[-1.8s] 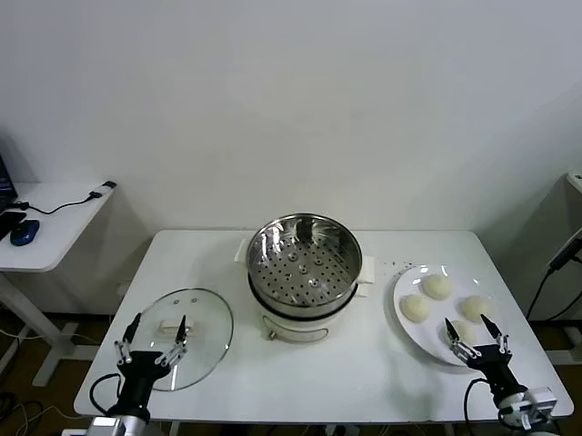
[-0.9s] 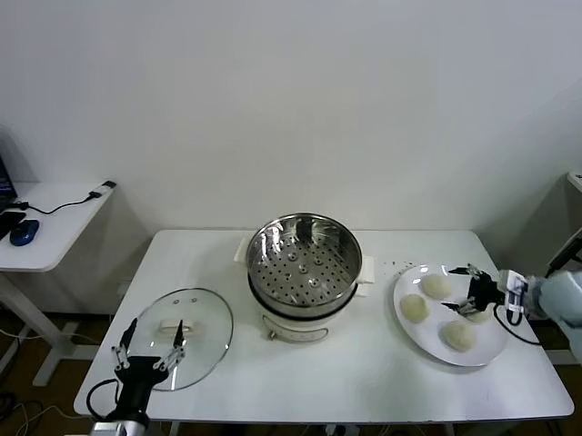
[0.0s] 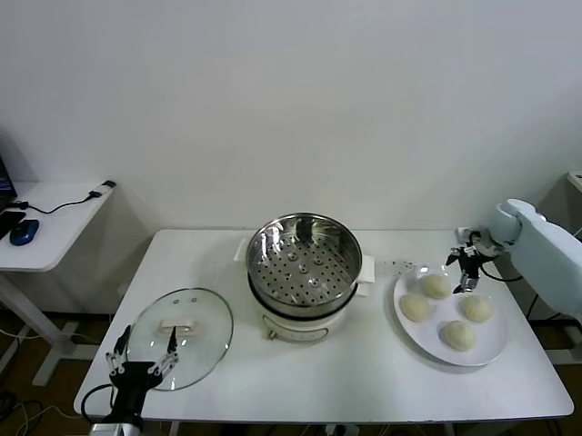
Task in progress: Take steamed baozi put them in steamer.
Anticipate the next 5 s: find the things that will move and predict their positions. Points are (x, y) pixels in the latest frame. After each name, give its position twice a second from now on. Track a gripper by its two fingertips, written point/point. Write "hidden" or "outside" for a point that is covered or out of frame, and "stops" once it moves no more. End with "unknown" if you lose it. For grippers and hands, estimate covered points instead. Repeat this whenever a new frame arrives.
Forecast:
white baozi: (436, 286) (435, 286) (432, 285) (425, 255) (394, 225) (334, 217) (303, 238) (303, 244) stops
robot's left gripper: (128, 323)/(173, 324) (127, 328)/(171, 328) (123, 330)/(168, 330) (122, 332)/(166, 333) (124, 333)/(168, 333) (117, 332)/(163, 332) (112, 336)/(158, 336) (116, 337)/(161, 336) (120, 329)/(166, 330) (120, 329)/(166, 330) (113, 336)/(160, 337)
robot's right gripper: (444, 268)/(451, 296) (435, 274)/(441, 298) (434, 279)/(439, 297) (430, 255)/(438, 273) (373, 202)/(390, 216) (309, 218)/(332, 223) (292, 241)/(314, 243) (287, 241)/(319, 244) (321, 207)/(351, 224) (403, 233)/(414, 264) (427, 284)/(436, 314)

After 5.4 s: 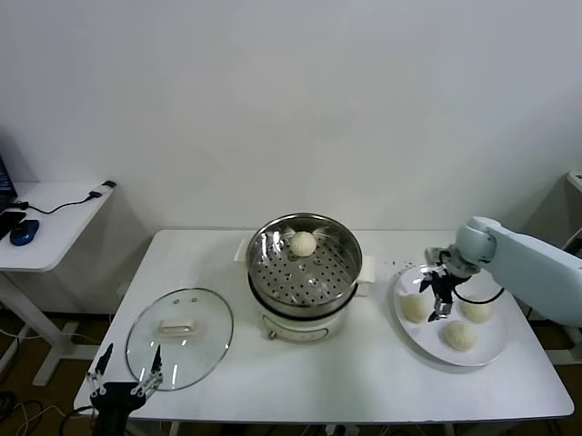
white baozi: (415, 307) (415, 299) (416, 292) (385, 278) (332, 260) (279, 243) (276, 269) stops
robot's left gripper: (111, 342)/(158, 342) (108, 344)/(155, 344) (109, 345)/(156, 345) (120, 343)/(166, 344) (131, 342)/(177, 344) (130, 344)/(176, 347) (132, 345)/(177, 347) (132, 343)/(177, 345) (134, 342)/(179, 344) (133, 344)/(178, 346) (132, 347)/(177, 349)
robot's right gripper: (418, 295)/(426, 324) (412, 300)/(418, 322) (415, 293)/(419, 313) (389, 225)/(392, 244) (310, 207)/(312, 227) (278, 245)/(281, 265) (277, 259)/(280, 285) (294, 241)/(299, 269) (381, 242)/(389, 273) (445, 291)/(457, 324) (459, 317)/(472, 350)

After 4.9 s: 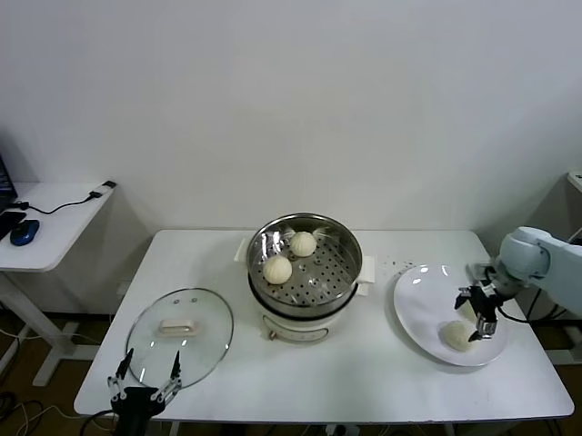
white baozi: (459, 335) (459, 334) (458, 332) (416, 297) (363, 254) (323, 245) (303, 288) stops
robot's left gripper: (132, 346)/(177, 348) (133, 348)/(178, 350) (134, 349)/(179, 351) (139, 350)/(184, 353) (140, 351)/(184, 354) (134, 356)/(179, 359) (134, 360)/(178, 362) (134, 359)/(178, 362) (134, 356)/(178, 359) (138, 350)/(182, 353) (135, 351)/(179, 354)
robot's right gripper: (458, 314)/(472, 347) (458, 323)/(471, 355) (456, 326)/(465, 348) (433, 275)/(449, 294) (358, 216)/(381, 225) (297, 254)/(322, 255) (292, 289)/(316, 290) (288, 291)/(323, 292) (310, 242)/(342, 257) (403, 230)/(418, 259) (465, 276)/(478, 306)

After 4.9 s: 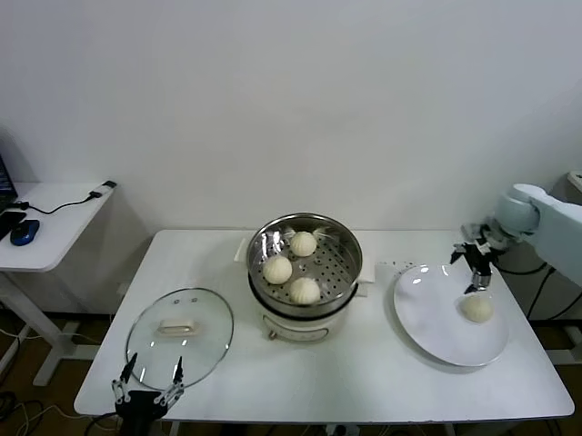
white baozi: (476, 309) (476, 309) (476, 309) (467, 295) (445, 262) (374, 215) (333, 235) (326, 259) (326, 263) stops
robot's left gripper: (135, 351)/(180, 354) (136, 352)/(180, 354) (137, 353)/(181, 356) (138, 354)/(182, 357) (143, 352)/(187, 356) (150, 348)/(193, 353) (150, 348)/(193, 353) (145, 351)/(188, 356) (146, 351)/(188, 355) (144, 346)/(187, 351) (135, 338)/(179, 341)
robot's right gripper: (457, 269)/(470, 299) (479, 290)/(489, 320) (476, 300)/(484, 325) (476, 302)/(482, 321) (441, 252)/(444, 271) (368, 205)/(370, 224) (333, 231)/(336, 250) (329, 256)/(332, 275) (329, 252)/(332, 280) (338, 227)/(339, 256) (347, 207)/(338, 237)

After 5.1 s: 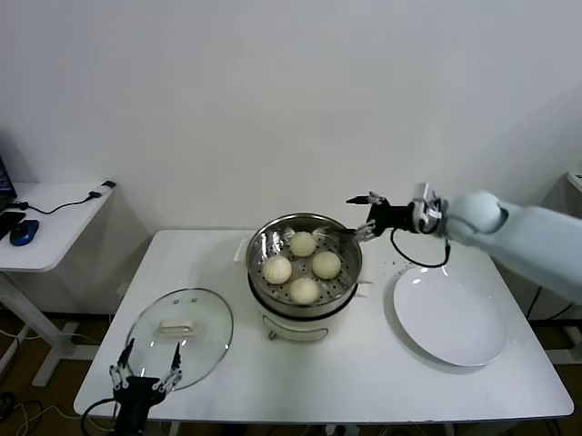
glass lid with white handle: (179, 339) (179, 339) (179, 339) (179, 339) (179, 339) (179, 339) (176, 334) (161, 324) (165, 305) (213, 281) (260, 258)
robot's left gripper: (133, 337)/(177, 341) (120, 321)/(166, 330) (131, 304)/(155, 326) (162, 312)/(174, 335) (170, 307)/(179, 329) (172, 297)/(180, 317) (174, 299)/(178, 308) (165, 295)/(166, 297) (136, 263)/(137, 265) (176, 218)/(177, 220) (253, 206)/(254, 209)
robot's right gripper: (347, 206)/(335, 235) (369, 215)/(345, 235) (432, 243)/(403, 251) (451, 266)/(420, 272) (457, 278)/(425, 283) (460, 284)/(427, 289) (462, 287)/(429, 292) (464, 287)/(432, 291) (464, 283)/(431, 288) (458, 277)/(426, 282) (466, 280)/(434, 285)

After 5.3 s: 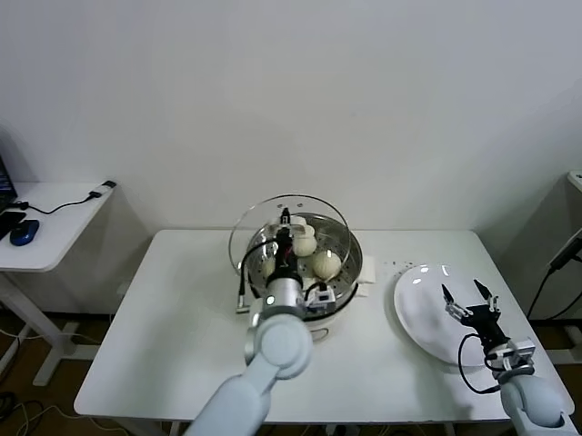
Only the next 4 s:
glass lid with white handle: (289, 243) (294, 249) (299, 254) (305, 260) stops
robot's left gripper: (283, 207)/(284, 210) (300, 218)/(300, 220) (305, 223)/(305, 225) (306, 226)/(306, 228) (306, 226)/(306, 231) (295, 221)/(297, 242) (257, 223)/(271, 252) (170, 235)/(208, 255) (123, 286)/(167, 290)
robot's right gripper: (472, 282)/(439, 287) (476, 285)/(443, 289) (477, 286)/(444, 290) (478, 287)/(445, 290) (477, 288)/(444, 291) (479, 287)/(446, 290) (481, 289)/(448, 293) (469, 286)/(435, 291) (460, 285)/(426, 290)

